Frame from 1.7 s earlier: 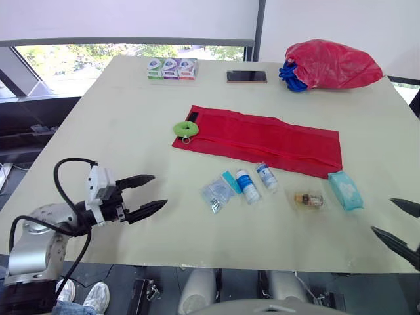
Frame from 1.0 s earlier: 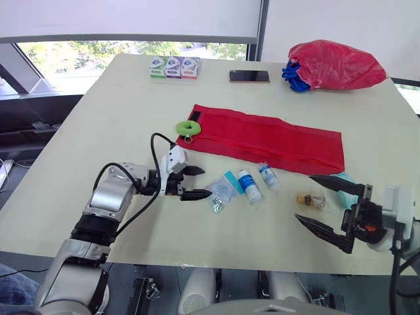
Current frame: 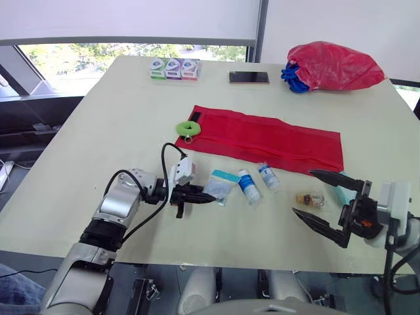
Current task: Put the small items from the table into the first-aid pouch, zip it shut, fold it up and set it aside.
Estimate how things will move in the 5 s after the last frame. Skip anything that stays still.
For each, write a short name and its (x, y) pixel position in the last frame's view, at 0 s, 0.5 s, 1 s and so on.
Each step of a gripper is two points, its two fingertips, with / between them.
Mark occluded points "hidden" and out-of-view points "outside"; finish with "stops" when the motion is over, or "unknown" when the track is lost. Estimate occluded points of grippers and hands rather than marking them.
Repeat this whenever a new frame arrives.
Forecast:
red first-aid pouch: (261, 140) (261, 140) (261, 140) (261, 140) (261, 140) (261, 140) (261, 140) (262, 139) (265, 143) (270, 152) (276, 156)
clear packet with teal header: (220, 186) (232, 166) (243, 145) (241, 146) (266, 159) (277, 169) (278, 167) (274, 166) (270, 168) (260, 171) (240, 174)
left gripper: (214, 196)/(217, 199) (230, 181)/(231, 184) (245, 166)/(246, 169) (245, 168)/(246, 170) (213, 142)/(221, 155) (191, 129)/(200, 142) (201, 111)/(206, 140) (201, 115)/(203, 138) (205, 128)/(206, 142) (214, 154)/(215, 157) (221, 159)/(221, 162)
right gripper: (308, 171)/(292, 208) (282, 164)/(263, 189) (255, 156)/(234, 169) (241, 158)/(240, 160) (264, 167)/(262, 168) (276, 177)/(274, 179) (276, 174)/(274, 176) (272, 174)/(271, 175) (269, 175)/(267, 177) (260, 178)/(259, 180) (241, 181)/(239, 183)

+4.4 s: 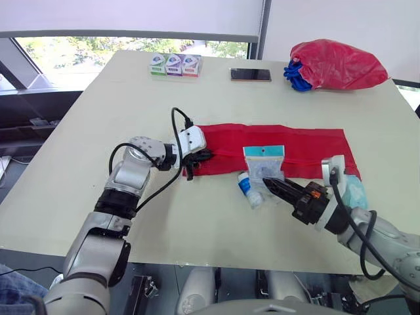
red first-aid pouch: (269, 152) (275, 155) (280, 154) (281, 151) (279, 148) (277, 147) (281, 148) (285, 150) (285, 150) (287, 150) (279, 150)
clear packet with teal header: (264, 170) (244, 173) (235, 176) (234, 173) (233, 165) (231, 156) (232, 153) (234, 159) (236, 159) (235, 155) (226, 150)
white bottle with blue label: (250, 190) (251, 192) (251, 191) (248, 190) (244, 189) (240, 189) (237, 189) (236, 192) (237, 196) stops
left gripper: (213, 153)/(213, 156) (220, 158)/(220, 161) (227, 160)/(227, 162) (232, 160)/(232, 163) (234, 162)/(234, 164) (235, 163)/(235, 165) (239, 162)/(239, 164) (238, 160)/(238, 162) (238, 161)/(238, 162) (241, 162)/(241, 163) (231, 159)/(231, 161)
right gripper: (264, 177)/(262, 179) (245, 180)/(243, 182) (234, 181)/(233, 183) (232, 173)/(232, 175) (234, 164)/(233, 166) (235, 158)/(234, 160) (239, 157)/(238, 159) (243, 162)/(242, 164) (247, 165)/(246, 167) (244, 161)/(243, 163) (266, 162)/(263, 166)

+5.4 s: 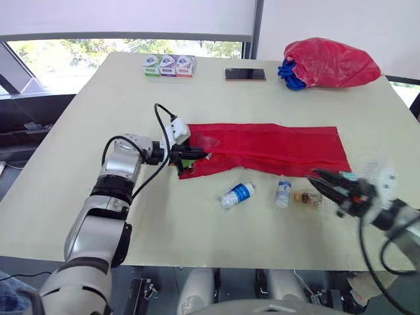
red first-aid pouch: (261, 150) (245, 148) stops
clear packet with teal header: (208, 146) (190, 142) (190, 140) hidden hidden hidden (190, 135) stops
white bottle with blue label: (237, 196) (237, 196) (240, 196) (240, 196) (240, 196) (240, 196) (240, 196) (240, 196) (240, 196) (241, 196) (250, 184)
left gripper: (208, 153)/(208, 155) (187, 150)/(189, 155) (178, 140)/(188, 162) (209, 143)/(215, 157) (236, 149)/(238, 154) (237, 148)/(238, 151) (235, 145)/(236, 148) (232, 149)/(233, 151) (234, 150)/(235, 152) stops
right gripper: (313, 169)/(306, 177) (365, 169)/(343, 194) (361, 168)/(339, 195) (351, 163)/(329, 190) (343, 158)/(321, 186) (336, 162)/(314, 190) (325, 167)/(306, 197) (294, 171)/(286, 205) (252, 173)/(257, 203) (247, 184)/(252, 203) (262, 180)/(259, 190)

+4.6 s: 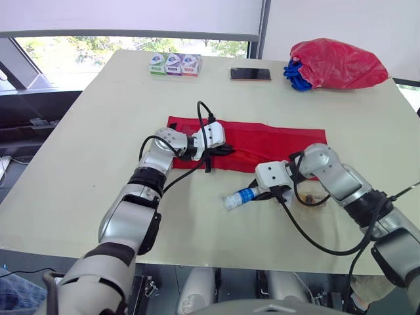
red first-aid pouch: (247, 148) (249, 148) (251, 150) (245, 147) (249, 147) (252, 151) (252, 151) (249, 151) (253, 151) stops
clear packet with teal header: (190, 136) (192, 136) (194, 139) (188, 140) (190, 141) (194, 145) (193, 146) hidden hidden (196, 146) (196, 146)
white bottle with blue label: (242, 197) (252, 181) (253, 172) (247, 161) (249, 158) (248, 152) (245, 146) (246, 146) (253, 152) (258, 156) (257, 156)
small bottle with pale blue label: (286, 194) (286, 194) (286, 194) (279, 194) stops
left gripper: (233, 150)/(234, 152) (235, 152)/(236, 154) (240, 152)/(241, 154) (237, 147)/(238, 149) (240, 148)/(241, 150) (244, 153)/(245, 155) (243, 153)/(243, 155) (240, 149)/(241, 152) (244, 151)/(245, 153) (249, 154)/(249, 156) (248, 154)/(249, 156)
right gripper: (249, 187)/(252, 200) (265, 178)/(261, 188) (264, 175)/(258, 182) (254, 164)/(247, 171) (257, 162)/(249, 168) (253, 157)/(247, 161) (247, 152)/(243, 156) (244, 149)/(241, 152) (243, 158)/(240, 161) (247, 167)/(244, 170) (252, 165)/(250, 168)

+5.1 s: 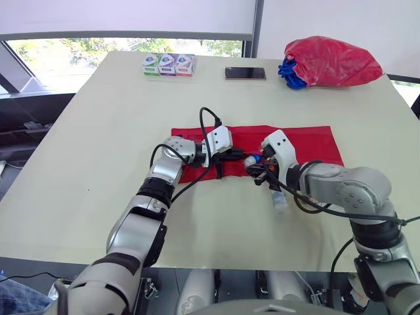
white bottle with blue label: (257, 156) (257, 157) (262, 147) (261, 143) stops
left gripper: (248, 154)/(249, 156) (248, 154)/(249, 156) (246, 154)/(247, 156) (246, 154)/(247, 156) (245, 154)/(246, 156) (244, 154)/(245, 156) (242, 154)/(244, 155) stops
right gripper: (249, 167)/(246, 170) (253, 166)/(251, 169) (259, 158)/(257, 161) (258, 159)/(255, 161) (258, 160)/(256, 162) (261, 162)/(258, 165) (272, 165)/(268, 171) (315, 174)/(304, 192) (358, 183)/(341, 212) (395, 181)/(380, 218) (347, 182)/(333, 216)

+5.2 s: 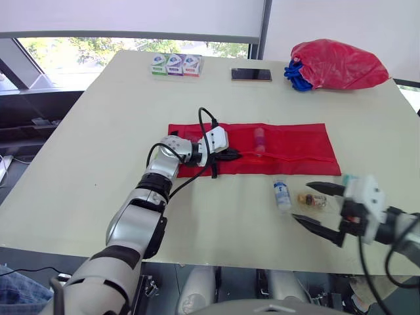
red first-aid pouch: (253, 149) (255, 150) (256, 150) (261, 153) (265, 157) (266, 159) (265, 159) (263, 157) (261, 156) stops
white bottle with blue label: (260, 142) (261, 142) (263, 142) (268, 145) (274, 147) (276, 147) (274, 147) (271, 147) stops
small bottle with pale blue label: (283, 196) (283, 196) (270, 183) (262, 169) (265, 154) (266, 149) (263, 149) (258, 150) (253, 150) stops
left gripper: (241, 154)/(242, 156) (243, 154)/(244, 156) (246, 155)/(247, 157) (251, 157)/(252, 159) (257, 162)/(258, 164) (259, 164)/(261, 166) (258, 164)/(260, 166) (254, 163)/(256, 165) (251, 162)/(252, 164) stops
right gripper: (306, 184)/(291, 214) (290, 193)/(274, 215) (283, 191)/(278, 195) (272, 177)/(268, 181) (268, 164)/(265, 167) (268, 160)/(264, 163) (292, 165)/(285, 174) (335, 174)/(321, 194) (377, 184)/(356, 213) (384, 189)/(369, 224) (378, 193)/(368, 233)

